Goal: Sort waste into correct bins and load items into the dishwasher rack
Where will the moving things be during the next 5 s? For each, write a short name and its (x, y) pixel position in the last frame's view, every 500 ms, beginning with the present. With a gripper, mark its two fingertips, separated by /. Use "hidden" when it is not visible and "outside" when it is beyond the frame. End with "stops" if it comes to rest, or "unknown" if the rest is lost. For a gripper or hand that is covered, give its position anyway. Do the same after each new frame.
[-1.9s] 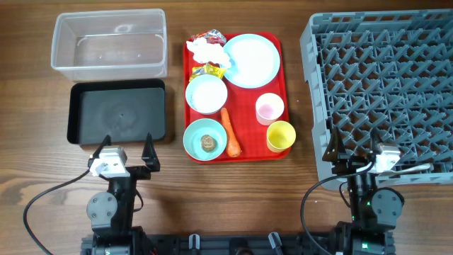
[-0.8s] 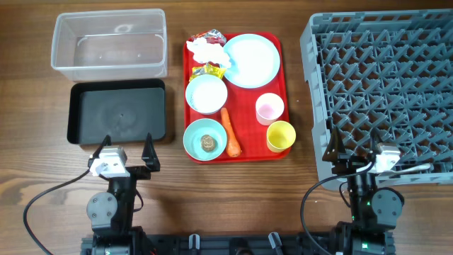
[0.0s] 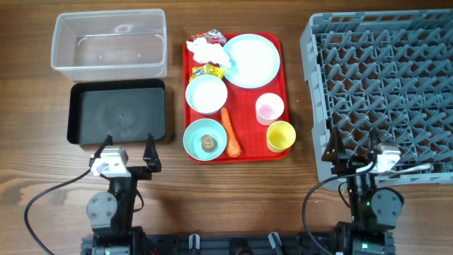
small blue bowl: (206, 94) (206, 94) (206, 94) (206, 94) (206, 94) (206, 94) (206, 94) hidden hidden (156, 106) (147, 103)
white rice: (207, 97) (207, 97) (207, 97) (207, 97) (207, 97) (207, 97) (207, 97) hidden hidden (155, 109) (141, 109)
robot's left gripper: (112, 135)/(150, 134) (123, 129)/(160, 135) (124, 106)/(161, 112) (132, 74)/(167, 72) (193, 90)/(226, 94) (213, 87)/(234, 91) (223, 93)/(231, 95) (224, 95)/(227, 95) (225, 88)/(225, 88) (188, 97)/(188, 97) (155, 92)/(155, 92)
robot's right gripper: (334, 128)/(369, 131) (329, 130)/(368, 122) (327, 106)/(367, 93) (328, 76)/(364, 70) (324, 80)/(358, 76) (325, 80)/(357, 76) (326, 80)/(356, 77) (328, 81)/(359, 78) stops

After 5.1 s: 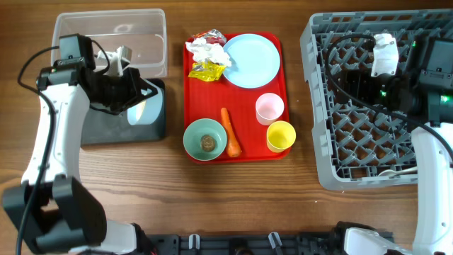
small blue bowl: (145, 102) (149, 102) (148, 98) (147, 94) (146, 90) hidden hidden hidden (205, 95) stops
robot's left gripper: (156, 91)/(156, 91) (149, 87)/(149, 87) (136, 78)/(136, 78) (131, 76)/(131, 76) (140, 76)/(140, 76) (214, 78)/(214, 78) (212, 96)/(212, 96) (217, 94)/(217, 94) (214, 99)/(228, 104) (206, 82)/(230, 91) (221, 144)/(239, 151)

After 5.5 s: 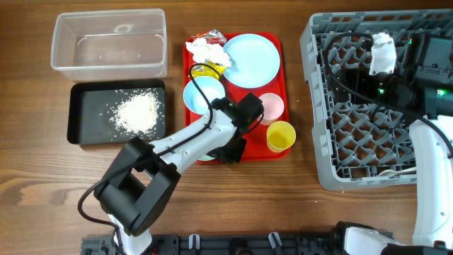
green bowl: (205, 140) (202, 136) (148, 114) (127, 106) (123, 103) (119, 98) (119, 94) (126, 88) (163, 105) (193, 137) (197, 141)
brown food scrap: hidden hidden (139, 115) (129, 111) (123, 108) hidden (112, 123) (110, 130) (108, 135) stops
robot's left gripper: (217, 155)/(225, 157) (219, 152)/(219, 152) (169, 103)/(169, 103) (145, 97)/(145, 97) (133, 90)/(133, 90) (116, 91)/(116, 91) (118, 86)/(118, 86) (117, 83)/(117, 83) (192, 104)/(192, 104) (214, 144)/(214, 144) (214, 148)/(214, 148)

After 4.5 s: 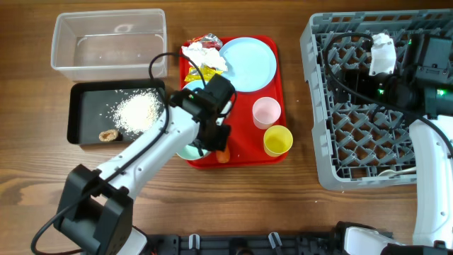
crumpled white napkin: (204, 57) (204, 57) (204, 57) (204, 57) (204, 57) (204, 57) (204, 57) (207, 57) (209, 39) (177, 41) (128, 59)
red foil wrapper: (205, 43) (205, 43) (205, 43) (205, 43) (205, 43) hidden (205, 43) (206, 43) (205, 46) (203, 51) (203, 57)
robot's left gripper: (214, 144)/(214, 144) (214, 148)/(215, 148) (209, 147)/(232, 154) (219, 147)/(241, 155) (223, 123)/(252, 133) (180, 24)/(210, 29) (190, 50)/(214, 55) (200, 58)/(209, 60) (203, 50)/(203, 50) (131, 20)/(132, 20) (135, 29)/(169, 29)

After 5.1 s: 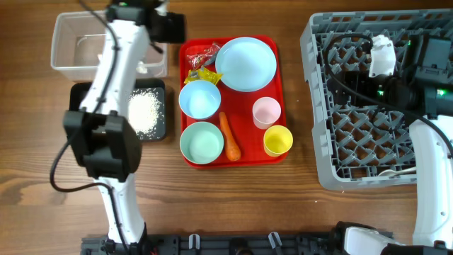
yellow wrapper: (202, 76) (202, 76) (202, 76) (207, 65) (183, 38) (123, 31) (109, 65) stops
robot's left gripper: (151, 32)/(184, 33) (188, 69)/(208, 73) (197, 72)/(207, 74) (208, 71)/(208, 71) (194, 29)/(194, 29) (108, 20)/(108, 20) (100, 33)/(135, 28) (171, 11)/(205, 19) (182, 44)/(209, 50) (185, 58)/(209, 64) (196, 63)/(202, 65)

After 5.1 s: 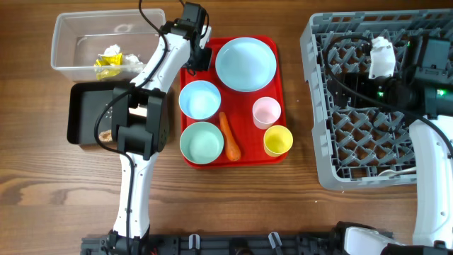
red foil wrapper: (197, 60) (195, 60) (193, 60) (193, 62) (195, 59) (180, 30) hidden (100, 40) stops
robot's left gripper: (197, 64)/(201, 65) (191, 51)/(206, 54) (190, 51)/(205, 53) (193, 59)/(196, 59) (197, 58)/(197, 58) (183, 17)/(183, 17) (117, 23)/(133, 20) (132, 36)/(168, 35) (174, 73)/(212, 75) (194, 89)/(230, 92) (220, 116)/(245, 118)

